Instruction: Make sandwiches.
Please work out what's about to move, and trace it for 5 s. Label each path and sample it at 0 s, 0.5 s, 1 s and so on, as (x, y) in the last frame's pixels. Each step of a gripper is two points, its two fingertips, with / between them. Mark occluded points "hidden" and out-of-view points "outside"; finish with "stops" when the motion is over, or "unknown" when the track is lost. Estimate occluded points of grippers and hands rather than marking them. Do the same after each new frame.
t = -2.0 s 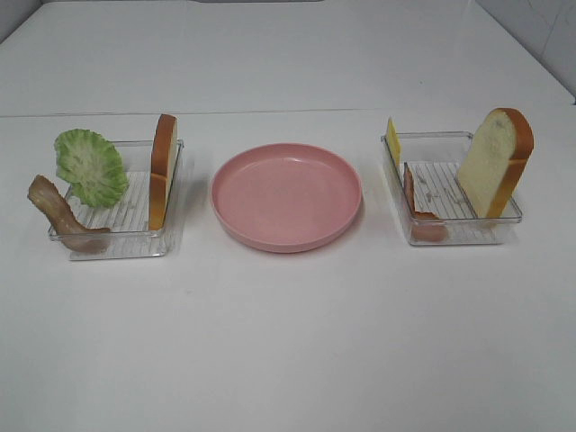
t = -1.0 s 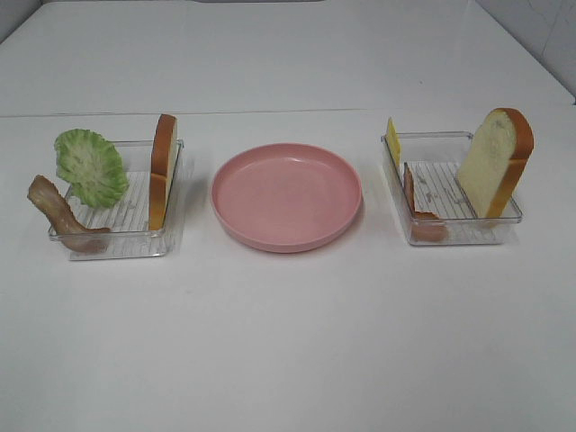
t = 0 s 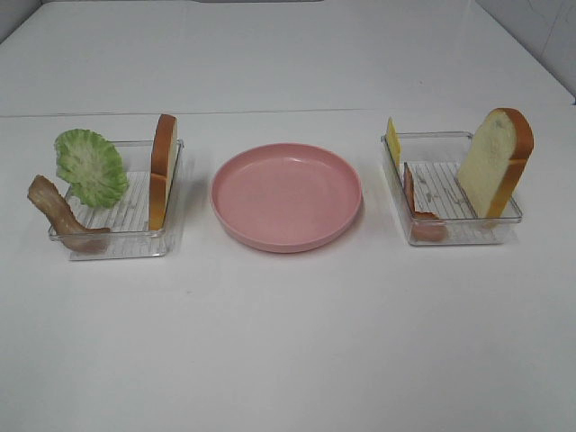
slice of white bread: (163, 172) (163, 172) (163, 172) (163, 172) (163, 172) (163, 172) (163, 172) (163, 172) (163, 172) (161, 174) (157, 156)
left gripper: outside outside outside outside outside outside (113, 134)/(183, 141) (130, 145)/(193, 151) (140, 153)/(190, 157) (146, 151)/(179, 156) (141, 123)/(166, 130)

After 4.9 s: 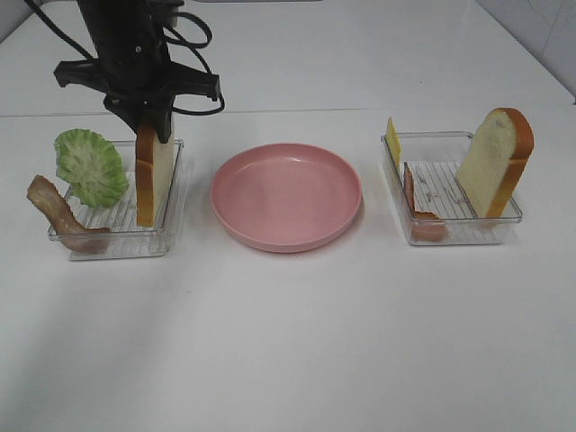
slice of white bread: (154, 168) (190, 115) (254, 136) (285, 162) (300, 177) (293, 183) (285, 190) (284, 198) stops
left gripper: (140, 136)/(165, 142) (162, 80)/(191, 86) (216, 109)/(246, 108) (246, 141)/(273, 137) (258, 158)/(288, 149) (248, 168)/(289, 150) (233, 171)/(280, 155) (211, 146)/(263, 145) (168, 85)/(224, 88) (95, 73)/(154, 74) (32, 97)/(94, 96)

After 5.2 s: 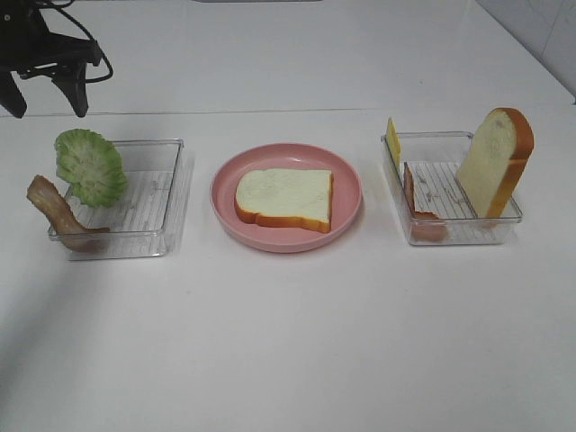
green lettuce leaf: (91, 167) (91, 167) (91, 168) (93, 170) (113, 146) (137, 115) (168, 92) (246, 111) (324, 130) (306, 158) (289, 182)
left gripper: (20, 117)/(81, 117) (40, 154)/(94, 154) (54, 154)/(94, 153) (64, 152)/(86, 153) (86, 127)/(102, 128) (110, 96)/(123, 96) (142, 72)/(153, 71) (226, 91)/(237, 90) (309, 111)/(320, 109) (289, 137)/(300, 136) (270, 160)/(284, 158)

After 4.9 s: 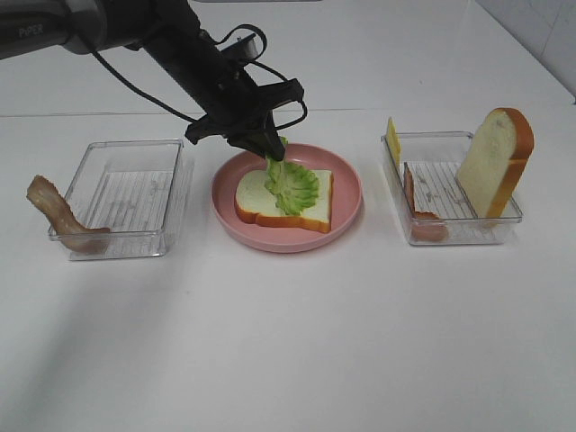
green lettuce leaf: (290, 182) (284, 184) (277, 188) stops
bacon strip: (65, 220) (65, 220) (65, 220) (65, 220) (65, 220) (65, 220) (65, 220) (65, 220) (65, 220) (67, 221) (84, 196)
left gripper: (273, 159)/(282, 159) (251, 164)/(295, 153) (209, 110)/(257, 110) (171, 62)/(220, 67) (92, 74)/(145, 78) (0, 139)/(31, 141) (5, 167)/(43, 166) (10, 196)/(56, 192) (24, 206)/(56, 202) (39, 202)/(52, 201) (62, 177)/(71, 175)

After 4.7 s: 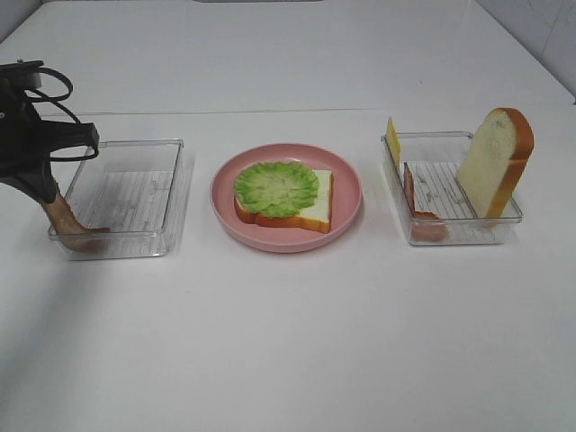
bacon strip: (68, 221) (99, 175) (139, 119) (219, 98) (300, 121) (318, 155) (302, 172) (293, 177) (289, 185) stops
left gripper: (43, 202)/(52, 201) (79, 156)/(88, 153) (122, 101)/(132, 97) (204, 81)/(214, 75) (289, 106)/(298, 98) (309, 141)/(317, 134) (284, 159)/(292, 153) (257, 167)/(276, 159) (213, 153)/(254, 146) (130, 90)/(189, 89) outside

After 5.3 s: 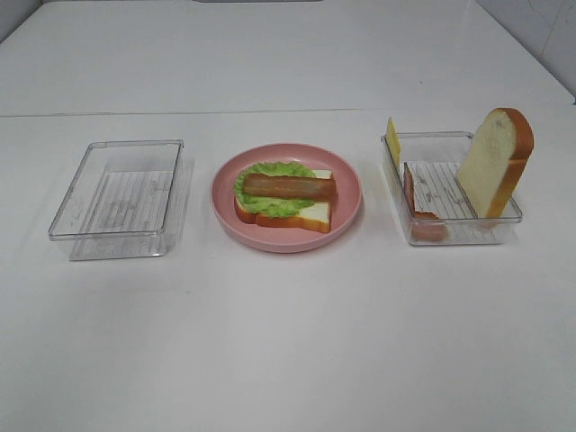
right gripper: outside outside outside outside outside (499, 107)/(569, 123) (440, 115)/(499, 124) (408, 138)/(457, 139) (401, 153)/(444, 153) (400, 167)/(440, 167) (404, 182)/(432, 181)

